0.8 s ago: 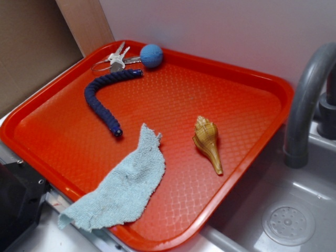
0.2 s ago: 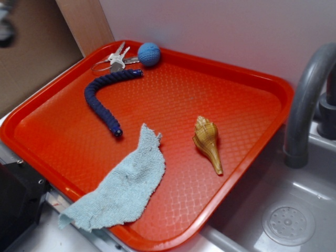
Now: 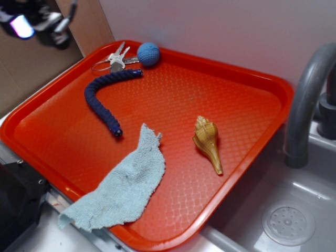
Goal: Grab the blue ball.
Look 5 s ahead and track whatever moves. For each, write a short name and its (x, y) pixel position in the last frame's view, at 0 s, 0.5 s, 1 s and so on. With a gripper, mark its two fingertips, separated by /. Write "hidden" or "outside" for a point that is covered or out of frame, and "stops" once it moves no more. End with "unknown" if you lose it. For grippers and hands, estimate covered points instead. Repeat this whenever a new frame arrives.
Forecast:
black robot gripper: (22, 35)/(60, 45) (91, 21)/(123, 29) (109, 14)/(140, 22) (111, 31)/(142, 38) (109, 45)/(138, 52) (117, 48)/(144, 57) (129, 54)/(155, 66) (137, 58)/(163, 71) (140, 60)/(164, 71) (138, 62)/(159, 71) (134, 62)/(155, 71)

